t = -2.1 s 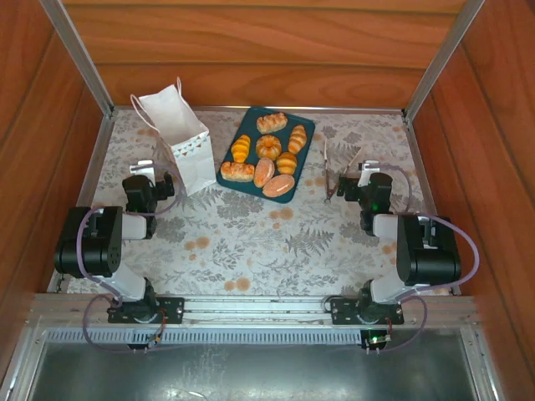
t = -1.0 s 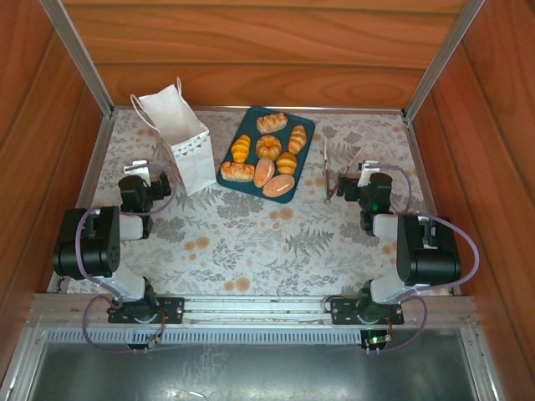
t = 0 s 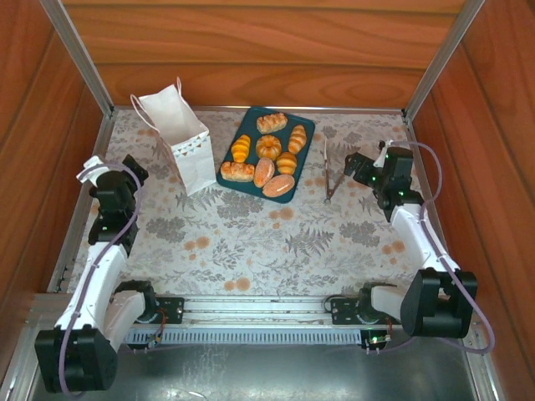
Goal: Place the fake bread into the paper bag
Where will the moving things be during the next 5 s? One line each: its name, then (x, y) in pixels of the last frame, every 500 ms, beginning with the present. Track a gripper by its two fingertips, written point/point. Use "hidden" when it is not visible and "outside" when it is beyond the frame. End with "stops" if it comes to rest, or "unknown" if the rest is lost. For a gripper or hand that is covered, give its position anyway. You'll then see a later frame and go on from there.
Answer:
left gripper: (105, 167)/(129, 155) (115, 136)/(133, 124) (125, 119)/(142, 108) (127, 115)/(145, 106) (128, 116)/(145, 106) (129, 116)/(146, 107) (129, 116)/(147, 107) (130, 117)/(147, 108) (130, 117)/(148, 109) (130, 117)/(148, 109) (128, 113)/(146, 104)
right gripper: (349, 159)/(375, 162) (338, 165)/(362, 172) (330, 167)/(355, 173) (324, 166)/(350, 172) (323, 164)/(349, 169) (322, 161)/(347, 167) (321, 163)/(347, 168) (322, 167)/(346, 172) (323, 171)/(346, 176) (328, 174)/(344, 178) (334, 165)/(347, 168)

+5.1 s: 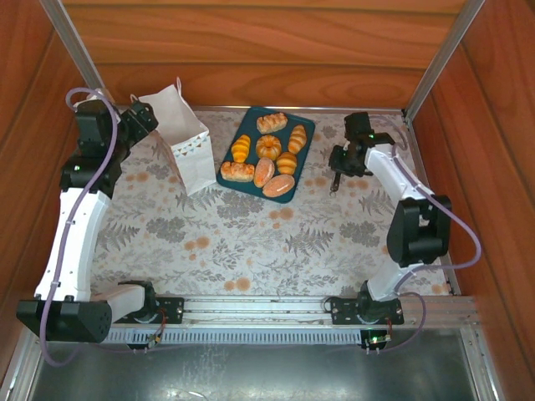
serving tongs: (343, 160) (351, 153) (325, 146) (305, 151) (292, 159) (282, 162) (277, 161) (272, 162) (271, 161) (270, 160) (254, 143)
oval bread roll: (264, 172) (264, 172) (264, 172) (264, 172) (264, 172) (264, 172) (264, 172) (263, 172) (263, 170) (263, 168) (242, 149)
left gripper: (128, 113)/(145, 104) (119, 95)/(138, 86) (119, 98)/(134, 96) (127, 99)/(138, 100) (134, 102)/(138, 104) stops
right gripper: (334, 163)/(348, 166) (342, 158)/(356, 161) (321, 152)/(335, 153) (304, 157)/(318, 156) (290, 165)/(305, 163) (280, 167)/(294, 164) (275, 165)/(289, 163) (270, 165)/(283, 164) (270, 164)/(281, 162) (269, 162)/(279, 161) (255, 149)/(264, 147)

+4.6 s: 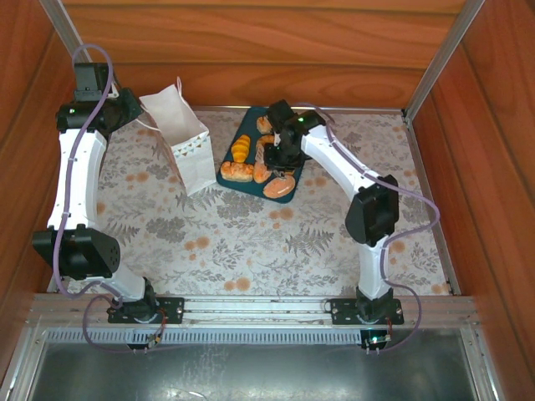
serving tongs: (270, 160) (248, 137) (226, 114) (200, 100) (190, 100) (195, 106) (191, 109) (198, 96) (243, 103) (284, 131) (294, 148)
oval bread roll: (262, 168) (235, 142) (207, 116) (175, 101) (167, 100) (176, 106) (178, 129) hidden hidden hidden hidden
right gripper: (269, 161)/(278, 160) (250, 145)/(259, 142) (231, 129)/(240, 124) (207, 119)/(216, 113) (199, 118)/(208, 112) (203, 123)/(212, 116) (199, 127)/(211, 118) (206, 116)/(220, 108) (245, 123)/(260, 116) (282, 143)/(296, 140) (291, 156)/(305, 154)

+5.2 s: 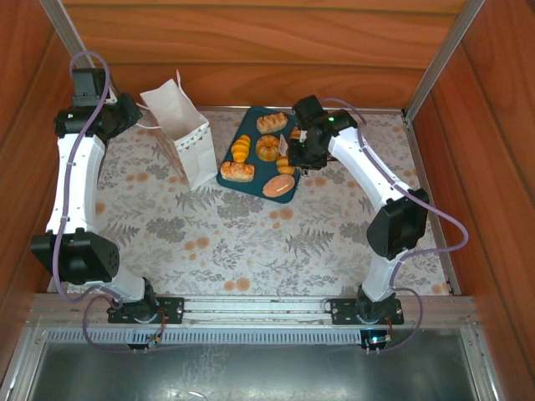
serving tongs: (295, 152) (291, 156) (288, 161) (288, 162) (289, 164) (289, 162) (294, 152) (290, 136) (248, 111) (207, 113) (200, 118)
small striped bun: (286, 163) (286, 163) (286, 163) (286, 163) (286, 163) (286, 161) (288, 151) (282, 133) (234, 98) (189, 101) (184, 114)
right gripper: (291, 159)/(305, 156) (287, 161)/(301, 159) (285, 164)/(298, 162) (285, 165)/(298, 164) (286, 168)/(298, 166) (288, 165)/(298, 163) (292, 156)/(302, 155) (289, 144)/(299, 142) (252, 126)/(262, 121) (214, 129)/(225, 122) (206, 133)/(217, 126)

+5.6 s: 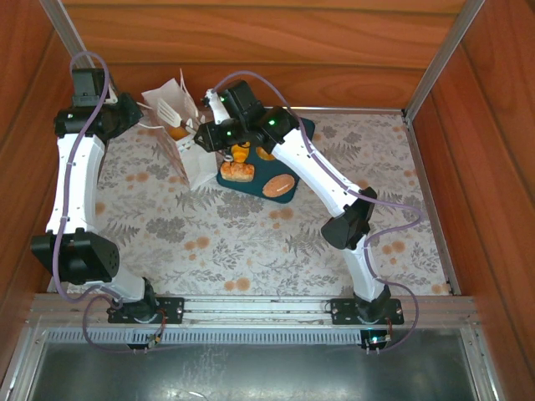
serving tongs: (192, 124) (200, 113) (231, 112) (300, 128) (288, 134) (277, 140) (272, 140) (270, 148) (273, 143) (273, 135) (252, 115)
round pumpkin-shaped bun: (268, 148) (268, 148) (268, 148) (268, 148) (268, 148) (268, 148) (268, 148) (267, 148) (268, 142) (265, 133) (238, 109)
right gripper: (196, 138)/(209, 129) (205, 133)/(218, 124) (235, 133)/(249, 126) (297, 142)/(312, 139) (286, 144)/(301, 141) (275, 146)/(289, 143) (270, 147)/(284, 145) (269, 153)/(282, 150) (272, 148)/(284, 146) (272, 142)/(284, 139) (255, 130)/(267, 125)

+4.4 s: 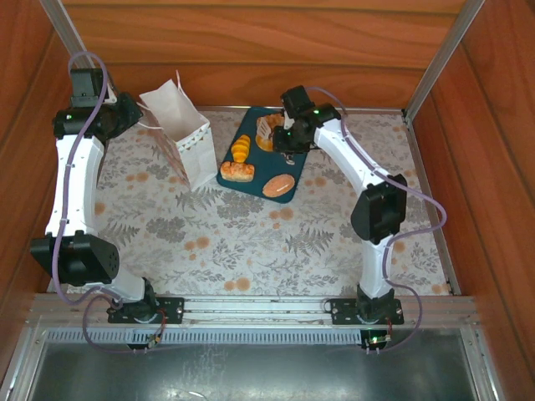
serving tongs: (275, 140) (262, 117) (209, 109) (191, 115) (190, 116) (191, 113) (209, 114) (252, 125) (295, 135) stops
round pumpkin-shaped bun: (268, 138) (249, 111) (191, 100) (176, 108) (183, 129) hidden hidden hidden hidden hidden hidden
right gripper: (274, 145)/(286, 142) (265, 130)/(277, 125) (217, 129)/(229, 122) (198, 132)/(209, 124) (195, 133)/(208, 124) (196, 132)/(209, 122) (213, 132)/(226, 124) (252, 138)/(266, 132) (291, 145)/(305, 141) stops

